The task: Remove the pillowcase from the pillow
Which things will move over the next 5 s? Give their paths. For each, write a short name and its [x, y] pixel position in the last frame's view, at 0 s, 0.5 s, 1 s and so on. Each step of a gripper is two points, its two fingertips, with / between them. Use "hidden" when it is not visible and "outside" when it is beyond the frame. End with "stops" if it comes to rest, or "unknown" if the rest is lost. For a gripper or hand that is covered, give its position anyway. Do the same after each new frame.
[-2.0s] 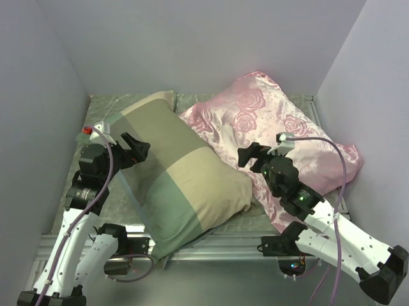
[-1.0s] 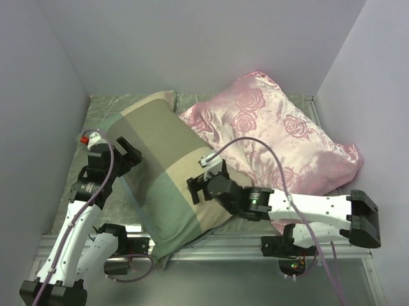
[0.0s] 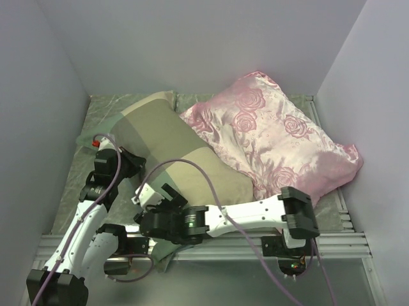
green patchwork and blue pillowcase: [173, 171] [164, 161] [153, 149] [151, 142] [164, 143] [177, 139] [181, 137] [180, 142] [181, 144] [178, 153] [181, 166]
white pillow: hidden hidden hidden hidden hidden hidden hidden hidden [179, 149] [177, 156] [178, 166]
robot's left gripper: [144, 160]/[144, 160] [142, 156]/[142, 156] [130, 121]/[130, 121] [156, 120]/[158, 119] [155, 98]/[175, 92] [140, 124]/[159, 116] [163, 130]/[164, 130] [150, 111]/[150, 111] [156, 102]/[156, 102] [149, 97]/[149, 97] [165, 102]/[165, 102]
robot's right gripper: [154, 213]/[171, 194] [168, 203]/[172, 199] [152, 173]/[152, 173] [191, 152]/[191, 152] [202, 136]/[202, 136] [213, 128]/[213, 128] [217, 127]/[217, 127] [214, 129]/[214, 129] [214, 129]/[214, 129] [206, 130]/[206, 130] [209, 149]/[214, 151]

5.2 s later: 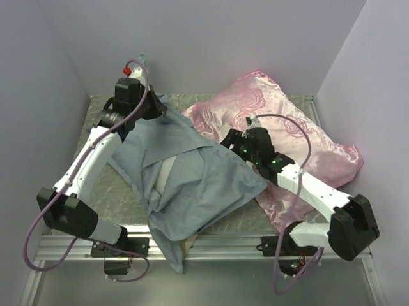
green patchwork and blue pillowcase: [182, 171] [177, 166] [172, 160] [172, 160] [172, 163] stops
white pillow: [178, 170] [176, 166] [174, 161] [174, 161] [176, 163] [176, 165] [175, 166] [175, 166] [175, 166] [175, 165] [177, 161]
robot's left gripper: [166, 108]/[166, 108] [168, 128]/[168, 128] [171, 133]/[171, 133] [173, 133]/[173, 133] [174, 134]/[174, 134] [177, 138]/[177, 138] [165, 133]/[183, 131] [194, 151]/[210, 156] [197, 174]/[218, 182] [207, 179]/[207, 179] [194, 158]/[194, 158]
robot's right gripper: [215, 148]/[228, 151] [207, 144]/[223, 143] [193, 158]/[211, 155] [191, 159]/[210, 155] [224, 170]/[224, 170] [230, 191]/[231, 191] [223, 194]/[236, 196] [224, 189]/[236, 191] [231, 188]/[231, 188] [232, 191]/[232, 191] [229, 175]/[233, 176]

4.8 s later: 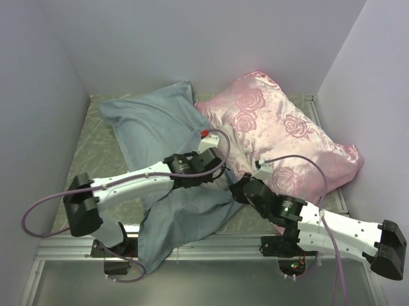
green patchwork and blue pillowcase: [171, 166] [171, 161] [169, 161] [178, 152] [178, 150] [179, 150] [183, 139] stops
white pillow: [176, 165] [178, 156] [178, 154] [191, 140] [193, 138] [194, 138] [196, 127] [197, 127] [199, 124] [198, 122] [194, 122]
robot's left gripper: [206, 171]/[206, 171] [180, 152]/[180, 152] [184, 146]/[184, 146] [204, 125]/[204, 125] [209, 116]/[209, 116] [207, 123]/[207, 123] [206, 96]/[206, 96] [206, 96]/[206, 96] [207, 92]/[207, 92] [206, 84]/[206, 84] [197, 83]/[197, 83]
robot's right gripper: [231, 187]/[233, 187] [243, 165]/[244, 165] [221, 182]/[231, 183] [202, 187]/[215, 183] [194, 197]/[194, 197] [186, 211]/[186, 210] [185, 233]/[191, 230] [194, 213]/[213, 208] [202, 192]/[203, 192] [190, 219]/[190, 219] [181, 221]/[181, 221]

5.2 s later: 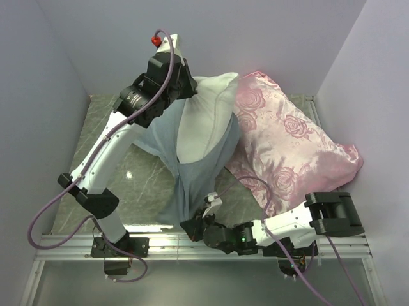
green patchwork and blue pillowcase: [181, 140] [178, 140] [177, 140] [177, 140] [177, 140] [179, 140] [178, 141] [173, 138] [166, 133] [161, 132] [163, 135]
white pillow: [191, 122] [191, 123] [191, 125] [193, 126] [195, 127] [198, 129] [195, 134] [184, 146] [180, 156] [180, 161] [188, 160]
robot's left gripper: [194, 82]/[194, 82] [190, 82]/[190, 82] [198, 87]/[198, 87] [201, 90]/[201, 90] [202, 90]/[202, 90] [206, 89]/[206, 89] [206, 88]/[206, 88] [183, 109]/[183, 109] [185, 135]/[185, 135] [190, 145]/[190, 145] [209, 142]/[209, 142]
robot's right gripper: [181, 224]/[182, 223] [186, 218]/[196, 214] [209, 168]/[223, 170] [205, 158]/[219, 160] [219, 167]/[219, 167] [220, 181]/[220, 181] [210, 196]/[210, 196] [194, 177]/[194, 177] [196, 158]/[200, 159] [215, 147]/[226, 151] [221, 167]/[232, 168]

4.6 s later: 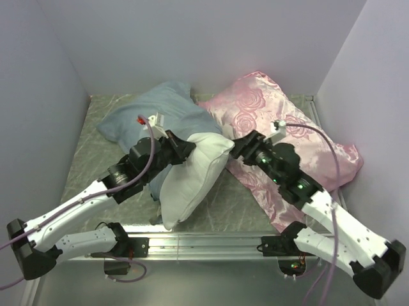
green patchwork and blue pillowcase: [162, 133] [163, 136] [164, 136] [165, 136] [177, 146] [178, 145] [179, 144] [184, 146] [184, 146] [175, 143] [174, 141]
white pillow: [181, 161] [191, 159] [194, 157] [197, 155] [206, 150] [207, 147] [206, 145] [211, 142] [213, 138] [207, 134] [209, 130]
robot's left gripper: [194, 144]/[194, 144] [213, 139]/[213, 139] [220, 138]/[220, 138] [223, 139]/[223, 139] [209, 116]/[226, 114] [138, 144]/[152, 131] [149, 162]/[153, 148] [143, 141]/[143, 141] [135, 143]/[135, 143] [111, 130]/[111, 130] [113, 133]/[113, 133]
robot's right gripper: [224, 142]/[235, 147] [217, 178]/[230, 179] [211, 181]/[225, 182] [219, 174]/[219, 174] [230, 163]/[230, 163] [232, 160]/[232, 160] [228, 158]/[229, 158] [230, 153]/[231, 153] [247, 142]/[248, 142] [244, 137]/[245, 137] [255, 127]/[256, 127]

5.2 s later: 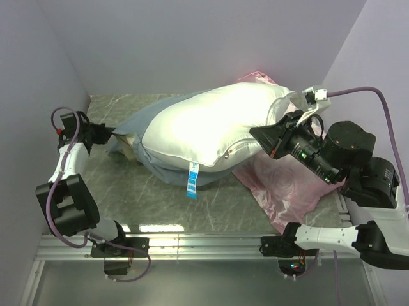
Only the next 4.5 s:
green patchwork and blue pillowcase: [174, 139] [162, 140] [146, 130] [145, 129] [144, 128] [145, 126] [144, 124] [144, 123] [144, 123] [142, 126]
white pillow: [211, 128] [189, 137] [156, 143] [155, 138] [151, 129] [148, 121] [146, 114] [147, 111] [147, 109] [144, 108]
robot's left gripper: [112, 130]/[112, 130] [100, 112]/[100, 112] [101, 109]/[111, 96] [127, 128]/[145, 122] [132, 139]/[154, 144] [141, 126]/[165, 137] [140, 122]/[166, 138] [139, 120]/[165, 134] [148, 124]/[149, 124] [130, 120]/[131, 120]
robot's right gripper: [256, 127]/[257, 127] [217, 144]/[218, 144] [175, 163]/[176, 162] [174, 162]/[174, 162] [165, 139]/[166, 139] [162, 132]/[162, 132] [161, 123]/[161, 123] [161, 120]/[162, 120] [155, 119]/[160, 119] [202, 112]/[214, 109]

